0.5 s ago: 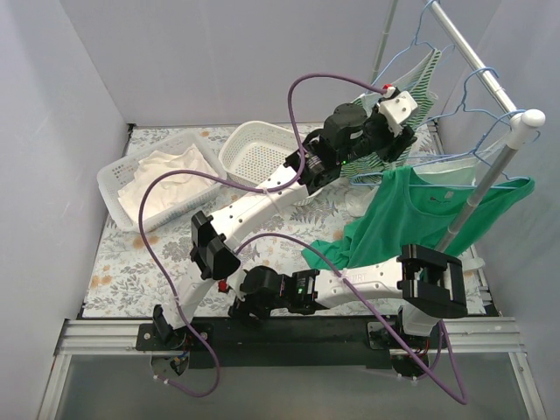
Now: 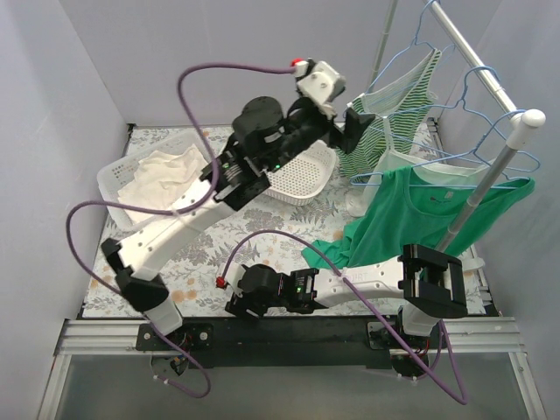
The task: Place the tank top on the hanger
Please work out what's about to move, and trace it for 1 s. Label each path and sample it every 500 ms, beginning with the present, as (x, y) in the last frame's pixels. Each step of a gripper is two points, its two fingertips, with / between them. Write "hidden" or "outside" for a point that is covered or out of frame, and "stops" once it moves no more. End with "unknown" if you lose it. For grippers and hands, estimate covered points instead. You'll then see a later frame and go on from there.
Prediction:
robot's left gripper: (344, 88)/(374, 113) (239, 167)/(271, 175) (237, 231)/(267, 231)
robot's right gripper: (238, 315)/(246, 292) (249, 289)/(265, 266) (273, 271)/(294, 255)

